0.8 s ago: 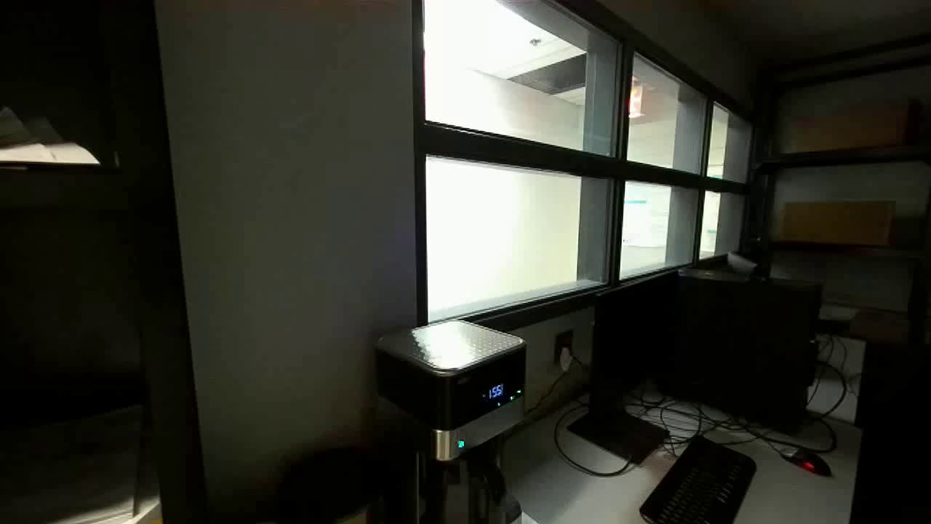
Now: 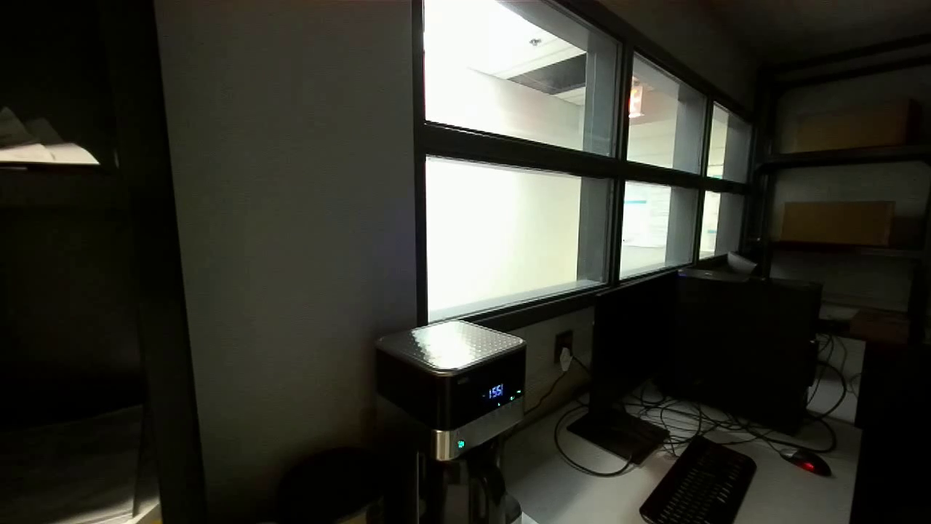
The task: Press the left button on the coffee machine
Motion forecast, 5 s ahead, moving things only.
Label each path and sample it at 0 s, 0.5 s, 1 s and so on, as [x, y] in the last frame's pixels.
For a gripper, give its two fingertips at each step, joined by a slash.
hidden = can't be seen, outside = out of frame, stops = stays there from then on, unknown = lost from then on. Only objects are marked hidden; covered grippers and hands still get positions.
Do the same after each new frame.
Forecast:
gripper: outside outside [854, 392]/[883, 427] [758, 397]/[776, 434] [684, 417]/[696, 454] [623, 443]/[627, 458] [575, 448]/[575, 449] [532, 451]/[532, 452] [499, 453]/[499, 454] [481, 452]/[481, 452] [468, 448]/[468, 449]

